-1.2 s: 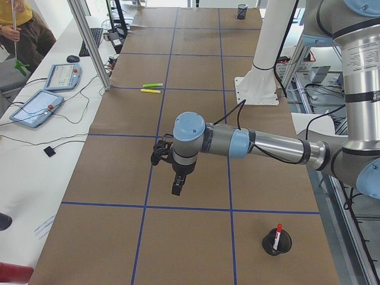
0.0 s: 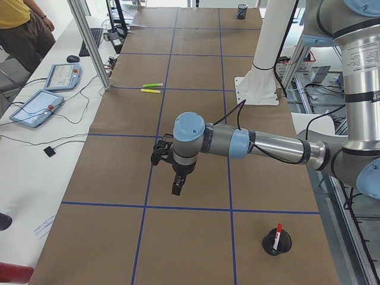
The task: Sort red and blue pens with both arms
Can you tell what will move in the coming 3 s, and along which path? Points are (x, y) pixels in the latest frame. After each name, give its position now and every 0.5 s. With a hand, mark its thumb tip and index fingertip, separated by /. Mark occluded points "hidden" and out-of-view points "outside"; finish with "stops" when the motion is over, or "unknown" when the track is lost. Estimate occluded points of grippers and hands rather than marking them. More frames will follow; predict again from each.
human hand on the left: outside (4, 60)/(4, 65) (10, 51)/(11, 57) (16, 46)/(17, 52) (21, 45)/(21, 51) stops
human hand on the right: (48, 27)/(51, 31) (49, 27)/(52, 30) (54, 26)/(57, 30) (59, 27)/(61, 30) (62, 27)/(65, 31) stops

